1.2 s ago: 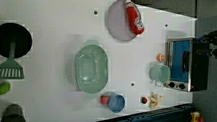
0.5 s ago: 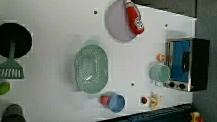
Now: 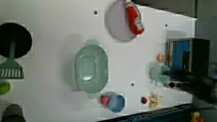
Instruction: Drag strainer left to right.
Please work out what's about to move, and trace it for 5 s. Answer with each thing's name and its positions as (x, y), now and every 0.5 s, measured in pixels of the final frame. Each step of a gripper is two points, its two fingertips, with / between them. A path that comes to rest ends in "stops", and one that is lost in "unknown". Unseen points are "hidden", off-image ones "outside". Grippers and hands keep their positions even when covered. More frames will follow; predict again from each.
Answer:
green oval strainer: (92, 69) (92, 69) (92, 69) (93, 69) (96, 69) (99, 69) (107, 68) (120, 67) (126, 66) (133, 65) (142, 65)
black robot gripper: (161, 73)/(172, 86) (122, 71)/(131, 87) (96, 67)/(103, 84) (94, 63)/(99, 79) (98, 62)/(102, 78) (103, 60)/(106, 76) (111, 60)/(113, 75) (121, 60)/(122, 74) (126, 59)/(127, 73) (134, 59)/(135, 72) (142, 58)/(143, 71)

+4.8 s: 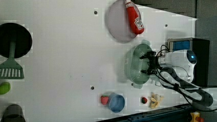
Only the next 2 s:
green oval strainer: (139, 64) (146, 65) (147, 65) stops
black robot gripper: (139, 58)/(141, 71) (145, 58)/(147, 72) (148, 59)/(152, 72) (161, 60)/(167, 75) (184, 56)/(190, 74)

